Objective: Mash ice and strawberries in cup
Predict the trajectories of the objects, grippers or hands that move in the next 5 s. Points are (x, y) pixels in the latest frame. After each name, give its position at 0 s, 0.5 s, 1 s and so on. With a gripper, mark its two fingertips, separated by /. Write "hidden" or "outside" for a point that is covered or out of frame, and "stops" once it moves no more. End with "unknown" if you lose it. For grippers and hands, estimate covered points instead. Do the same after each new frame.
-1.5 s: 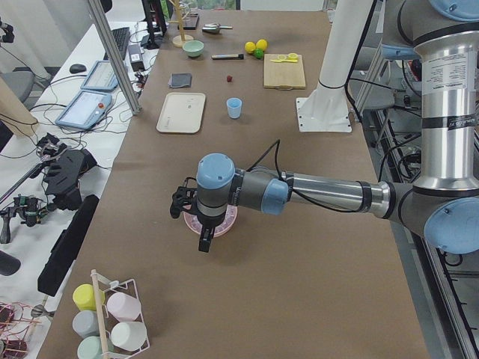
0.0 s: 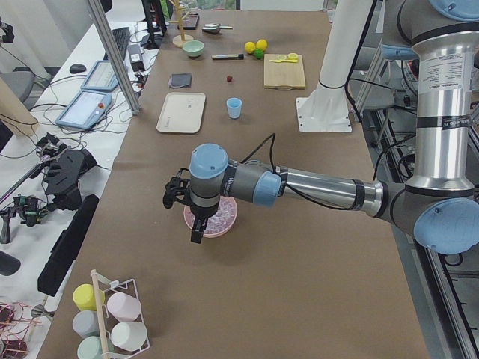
robot's left gripper: (197, 239)/(205, 214) (200, 241)/(208, 216) (201, 238)/(209, 214) (201, 234)/(210, 210) (202, 233)/(210, 209) (202, 231)/(211, 207) (203, 214)/(211, 193) (201, 213)/(210, 194) (201, 221)/(210, 202) (204, 221)/(213, 202) (205, 224)/(213, 206)

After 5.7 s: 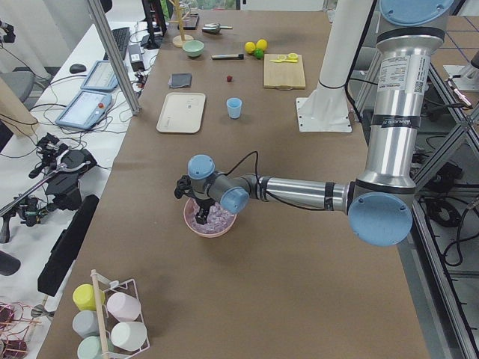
clear ice cube: (207, 220) (207, 206) (207, 193) (207, 179) (219, 144) (231, 110) (237, 95) (236, 96) (234, 101) hidden hidden
robot's left gripper: (205, 222)/(212, 206) (206, 218)/(211, 207) (206, 210)/(210, 201) (204, 185)/(208, 176) (211, 140)/(213, 131) (229, 111)/(230, 104) (238, 97)/(238, 90) (235, 98)/(235, 92) (233, 103)/(233, 96) (228, 107)/(229, 94) (211, 128)/(218, 116)

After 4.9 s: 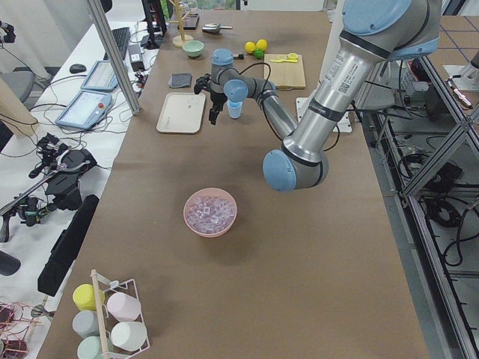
clear ice cube: (213, 211) (213, 211) (213, 211) (213, 211) (213, 211) (213, 211) (213, 211) (213, 211) (212, 210) (212, 206) (208, 171)
robot's left gripper: (214, 124)/(220, 111) (202, 157)/(211, 143) (206, 191)/(212, 174) (209, 210)/(215, 192) (209, 215)/(215, 198) (212, 217)/(217, 200) (212, 217)/(217, 201) (213, 217)/(218, 202) (214, 212)/(216, 208) (213, 209)/(215, 204) (206, 181)/(207, 176)

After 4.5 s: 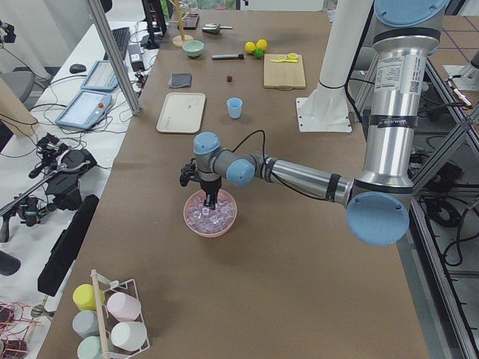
clear ice cube: (212, 206) (208, 170) (210, 137) (223, 110) hidden hidden hidden hidden hidden hidden hidden
robot's left gripper: (213, 209)/(214, 204) (206, 180)/(207, 175) (212, 133)/(213, 129) (225, 107)/(225, 103) (229, 102)/(229, 98) (232, 102)/(232, 97) (229, 107)/(229, 94) (222, 125)/(223, 111) (219, 141)/(220, 127) (217, 144)/(218, 129) (215, 141)/(216, 127)
robot's right gripper: (246, 5)/(244, 1) (246, 5)/(244, 1) (244, 5)/(242, 1) (238, 6)/(235, 2) (234, 11)/(231, 7) (232, 20)/(229, 16) (230, 37)/(228, 33) (231, 59)/(229, 52) (229, 73)/(227, 67) (229, 79)/(227, 73) (229, 78)/(228, 76)

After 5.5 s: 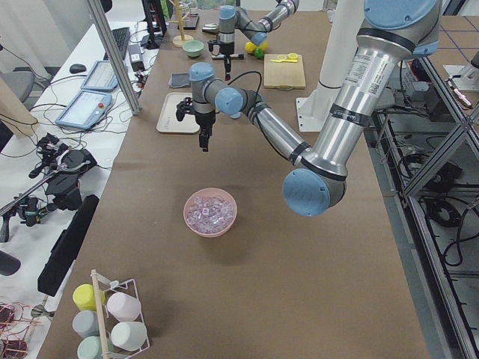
red strawberry: (228, 78) (231, 86) (234, 93) (234, 97) (234, 99) hidden hidden hidden hidden hidden hidden
robot's left gripper: (205, 152)/(209, 137) (199, 163)/(205, 148) (193, 166)/(199, 152) (191, 173)/(199, 158) (192, 175)/(199, 160) (191, 176)/(198, 160) (188, 179)/(194, 162) (186, 181)/(192, 163) (186, 187)/(191, 169) (188, 193)/(193, 174) (188, 193)/(193, 174)
robot's right gripper: (227, 79)/(227, 76) (229, 87)/(229, 85) (234, 93)/(234, 91) (234, 98)/(234, 95) (233, 100)/(233, 98) (232, 99)/(232, 93) (225, 78)/(225, 71) (219, 58)/(218, 51) (220, 47)/(219, 40) (219, 50)/(219, 42) (218, 58)/(218, 51)

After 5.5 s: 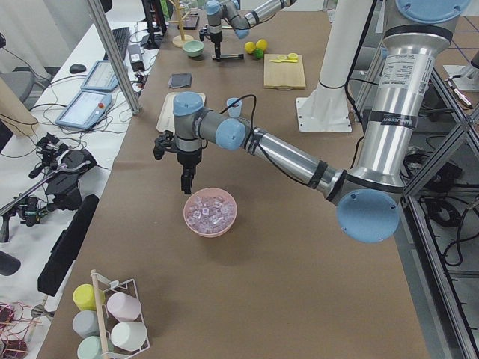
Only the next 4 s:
steel muddler with black tip: (228, 57) (224, 53) (221, 50) (221, 42) (223, 42) (226, 54) (228, 66) (228, 75) (228, 84)
robot's left gripper: (188, 194)/(193, 175) (187, 193)/(192, 175) (187, 193)/(192, 175) (188, 195)/(193, 177) (190, 199)/(194, 181) (190, 203)/(194, 184) (192, 206)/(196, 187) (195, 209)/(198, 190) (197, 211)/(200, 191)
robot's right gripper: (218, 61)/(219, 55) (219, 59)/(219, 57) (214, 56)/(214, 54) (209, 42)/(208, 41) (207, 28)/(205, 28) (215, 43)/(212, 42) (219, 55)/(217, 54) (217, 68)/(215, 66) (221, 74)/(219, 73)

